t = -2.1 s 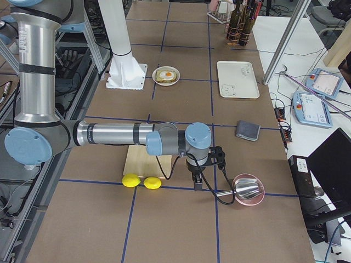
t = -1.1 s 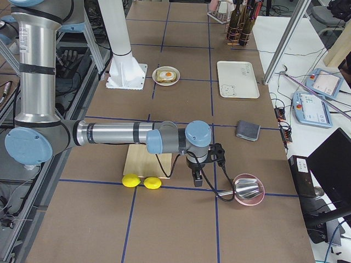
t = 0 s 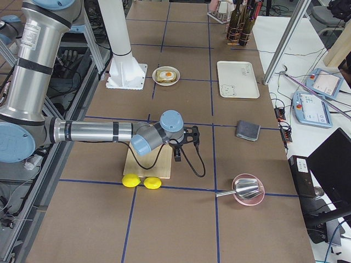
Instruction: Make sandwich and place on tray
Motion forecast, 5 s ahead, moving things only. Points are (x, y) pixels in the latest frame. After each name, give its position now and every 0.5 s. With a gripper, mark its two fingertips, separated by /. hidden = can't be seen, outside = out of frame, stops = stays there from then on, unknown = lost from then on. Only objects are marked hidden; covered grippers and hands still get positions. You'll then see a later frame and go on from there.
plain bread slice: hidden hidden (154, 138) (154, 138) (154, 138) (154, 138) (154, 137) (154, 137) (154, 133) (157, 124) (165, 102)
robot's right gripper: (178, 141)/(179, 157) (170, 134)/(170, 149) (164, 133)/(164, 146) (159, 136)/(159, 147) (155, 138)/(155, 148) (157, 139)/(157, 148) (156, 140)/(156, 147) (156, 141)/(156, 143) (155, 139)/(155, 140) (157, 126)/(157, 127) (172, 101)/(172, 102)

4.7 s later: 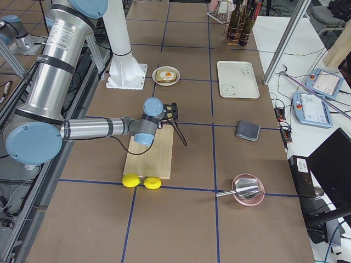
plain bread slice: (161, 118) (167, 94) (173, 71) (171, 71) (169, 72) stops
robot's left gripper: outside outside outside outside outside outside outside outside outside (202, 12)/(197, 14) (188, 35)/(184, 37)
robot's right gripper: (161, 119)/(161, 120) (176, 92)/(176, 93) (174, 74)/(174, 75) (166, 72)/(166, 72) (166, 74)/(166, 75) (167, 74)/(167, 78) (177, 73)/(176, 84) (194, 85)/(195, 96) (201, 115)/(206, 128) (198, 141)/(202, 157) (192, 151)/(195, 168)

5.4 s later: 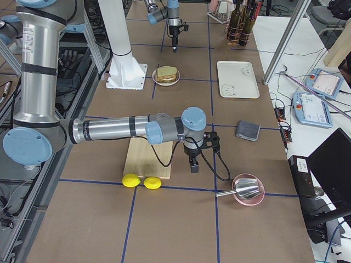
plain bread slice: (167, 72) (167, 72) (167, 72) (167, 72) (167, 72) (180, 71) (201, 69) (223, 67) (233, 69) (236, 74) (236, 77)
round white plate: (166, 76) (166, 76) (166, 76) (166, 76) (166, 77) (179, 75) (202, 72) (224, 69) (234, 71) (237, 76) (237, 78)
bread slice with fried egg: (166, 76) (166, 76) (166, 76) (166, 76) (166, 77) (180, 75) (202, 73) (224, 70) (234, 72) (237, 77) (237, 79)
robot's left gripper: (178, 49)/(176, 52) (173, 62)/(173, 64) (169, 65)/(169, 67) (167, 67)/(167, 69) (167, 68)/(167, 68) (173, 65)/(173, 65) (196, 59)/(196, 59) (223, 58)/(223, 58) (235, 61)/(235, 62) (235, 67)/(236, 69) (236, 62)/(236, 68)

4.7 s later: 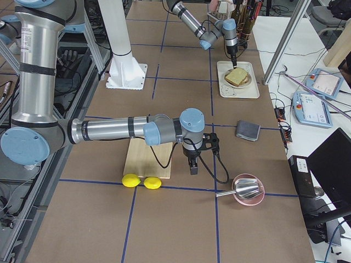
robot's left gripper: (235, 67)/(235, 70) (237, 59)/(237, 64) (233, 40)/(231, 45) (217, 19)/(213, 23) (207, 1)/(203, 6) outside outside outside stops
robot's right gripper: (191, 154)/(193, 172) (191, 155)/(193, 172) (192, 154)/(194, 171) (189, 154)/(191, 171) (179, 159)/(181, 178) (173, 160)/(174, 179) (173, 160)/(173, 179) (173, 159)/(174, 179) stops

